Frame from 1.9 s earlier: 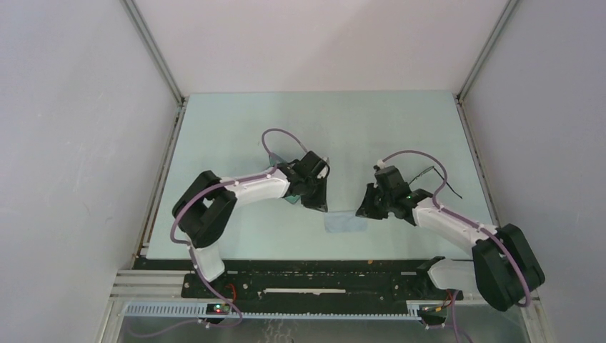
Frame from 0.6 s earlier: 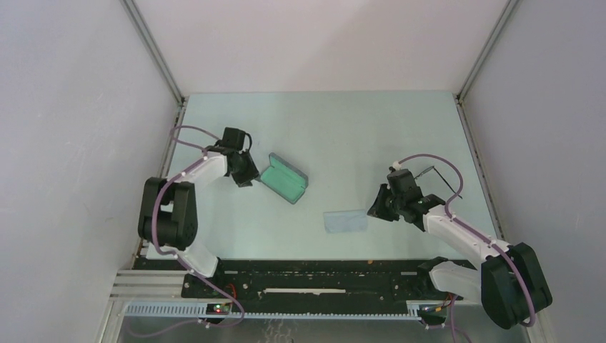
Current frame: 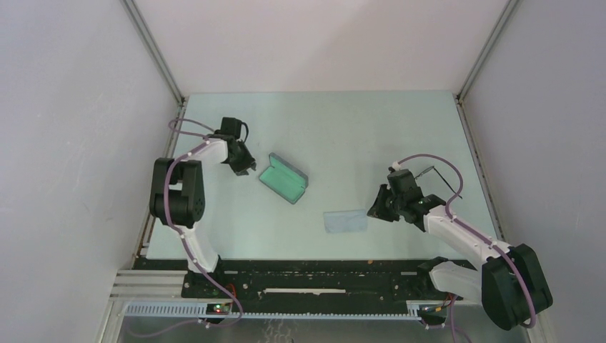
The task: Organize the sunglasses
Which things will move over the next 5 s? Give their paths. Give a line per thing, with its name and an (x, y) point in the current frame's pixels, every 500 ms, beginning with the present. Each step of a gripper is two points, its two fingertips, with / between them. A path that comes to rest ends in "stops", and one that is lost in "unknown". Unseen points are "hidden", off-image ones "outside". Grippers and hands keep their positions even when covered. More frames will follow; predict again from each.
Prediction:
light blue cleaning cloth: (346, 222) (346, 222) (346, 222) (347, 222) (347, 222) (346, 222) (339, 218) (322, 208) (306, 199) (293, 189) (289, 186)
robot's left gripper: (249, 173)/(254, 169) (257, 182)/(262, 179) (269, 181)/(275, 179) (312, 223)/(321, 221) (331, 221)/(338, 219) (330, 221)/(333, 220) (331, 221)/(331, 221) (325, 219)/(325, 219) (300, 196)/(300, 196) (278, 180)/(278, 180) (276, 175)/(276, 175)
robot's right gripper: (369, 214)/(371, 214) (373, 213)/(375, 214) (369, 217)/(374, 219) (366, 217)/(371, 219) (366, 216)/(371, 218) (363, 219)/(368, 220) (360, 221)/(360, 221) (353, 221)/(353, 221) (325, 202)/(325, 202) (306, 190)/(306, 190) (302, 187)/(302, 187)

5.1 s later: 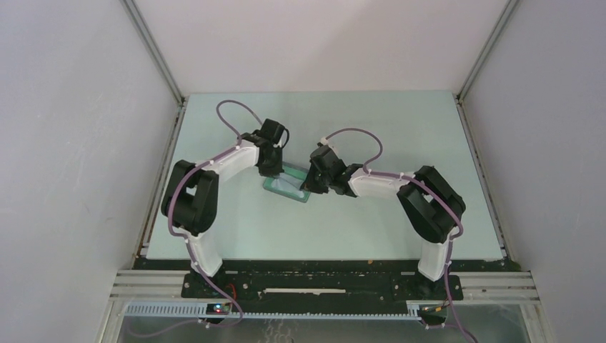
robot's left gripper: (276, 176)/(276, 176) (276, 178)/(276, 178) (268, 180)/(271, 180) (264, 177)/(271, 176) (270, 176)/(275, 175) (272, 180)/(274, 179) (273, 180)/(273, 180) (276, 179)/(276, 179) stops
robot's right gripper: (303, 187)/(303, 187) (304, 189)/(304, 189) (303, 191)/(303, 191) (303, 192)/(303, 192) (303, 192)/(303, 192) (303, 192)/(303, 192) (303, 193)/(303, 193) (300, 195)/(302, 195) (302, 193)/(307, 194) (306, 190)/(310, 190) (313, 192)/(318, 193)

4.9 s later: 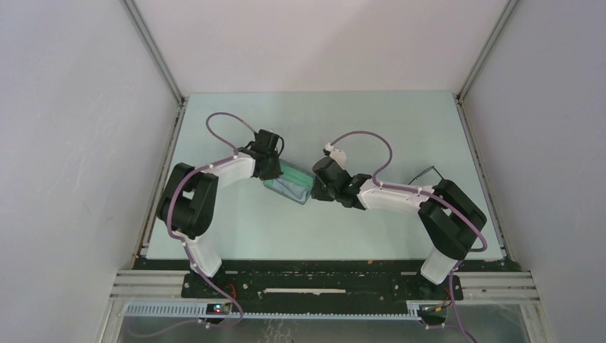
green glasses case: (289, 180) (289, 180) (289, 180) (289, 180) (300, 183) (307, 184) stops
light blue cleaning cloth: (289, 189) (289, 189) (289, 189) (289, 189) (302, 191) (311, 190) (314, 189) stops
dark wire-frame sunglasses: (429, 183) (429, 183) (429, 183) (429, 183) (429, 183) (429, 183) (428, 184) (427, 184) (422, 186) (410, 190) (389, 198)
robot's left gripper: (277, 176)/(277, 176) (273, 178)/(277, 177) (271, 169)/(277, 167) (253, 179)/(257, 177) (269, 184)/(273, 183) (291, 209)/(295, 209) (279, 198)/(284, 197) (274, 186)/(280, 186) (279, 188)/(284, 188) (279, 189)/(284, 188) (281, 195)/(286, 195)
robot's right gripper: (313, 192)/(317, 192) (313, 192)/(318, 192) (313, 192)/(313, 192) (309, 196)/(309, 196) (325, 191)/(325, 191) (377, 181)/(380, 182) (415, 177)/(420, 181) (409, 181)/(420, 191) (401, 183)/(411, 191) (371, 190)/(383, 194) (354, 204)/(367, 204)

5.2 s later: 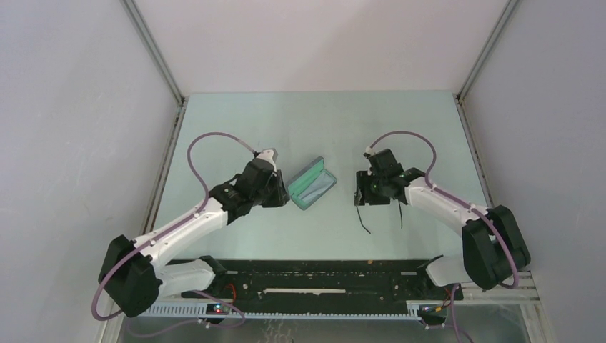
dark wire-frame sunglasses: (380, 201) (392, 197) (397, 195) (399, 195) (401, 196) (395, 194) (393, 192) (392, 192) (390, 194) (387, 197) (383, 200)
robot's left gripper: (283, 197)/(288, 197) (287, 194)/(291, 193) (287, 194)/(292, 194) (330, 189)/(335, 189) (364, 192)/(369, 192) (363, 188)/(369, 188) (365, 154)/(370, 153) (377, 169)/(382, 168) (382, 183)/(387, 183) (379, 189)/(384, 189) (377, 199)/(382, 199)
robot's right gripper: (356, 204)/(369, 203) (368, 210)/(368, 210) (390, 188)/(402, 193) (421, 202)/(427, 207) (417, 204)/(421, 207) (405, 203)/(408, 204) (405, 193)/(407, 194) (392, 229)/(392, 229) (396, 219)/(397, 220) (395, 211)/(396, 212) (394, 201)/(396, 203)

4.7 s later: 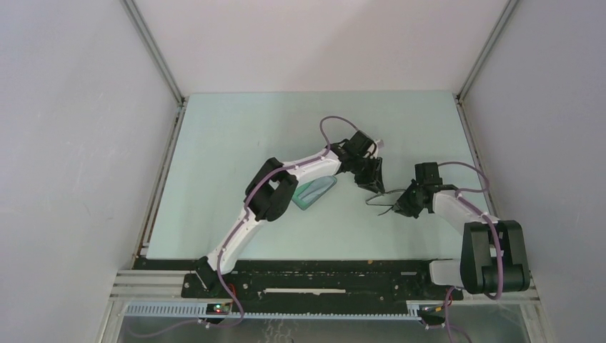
dark wire-frame sunglasses: (386, 198) (381, 203) (377, 206) (377, 207) (377, 207) (377, 207) (377, 207) (376, 207) (376, 202) (374, 198) (371, 196)
robot's left gripper: (379, 193)/(384, 193) (376, 201)/(381, 202) (373, 195)/(379, 196) (359, 188)/(365, 189) (334, 164)/(340, 164) (334, 169)/(339, 169) (335, 169)/(340, 169) (336, 171)/(341, 171) (335, 172)/(340, 172) (299, 157)/(304, 155) (295, 178)/(299, 175)
robot's right gripper: (394, 208)/(395, 210) (392, 197)/(394, 199) (398, 192)/(404, 197) (377, 192)/(395, 201) (369, 202)/(388, 210) (374, 200)/(383, 204) (371, 202)/(386, 207) (373, 204)/(379, 206) (374, 199)/(379, 201) (373, 193)/(377, 195) (369, 194)/(373, 196)

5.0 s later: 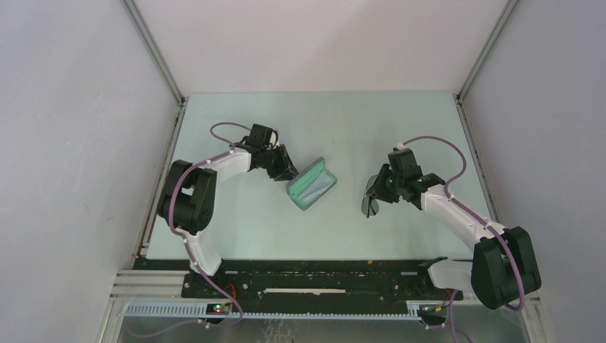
green glasses case: (311, 183) (322, 192) stops
light blue cleaning cloth: (316, 188) (327, 194) stops
dark wire-frame sunglasses: (371, 196) (366, 192) (347, 189) (336, 190) (330, 194) stops
robot's left gripper: (295, 178)/(299, 176) (304, 193)/(309, 191) (301, 188)/(306, 186) (292, 186)/(297, 183) (290, 193)/(294, 190) (288, 193)/(293, 190) (288, 193)/(293, 190) (289, 195)/(294, 192) (294, 195)/(299, 192) (296, 195)/(301, 193) (297, 189)/(302, 186)
robot's right gripper: (369, 194)/(373, 196) (365, 190)/(368, 193) (346, 190)/(349, 192) (326, 188)/(330, 190) (326, 193)/(330, 195) (324, 194)/(331, 197) (322, 192)/(335, 198) (332, 192)/(341, 196) (340, 201)/(340, 201) (338, 203)/(338, 203) (348, 194)/(349, 194)

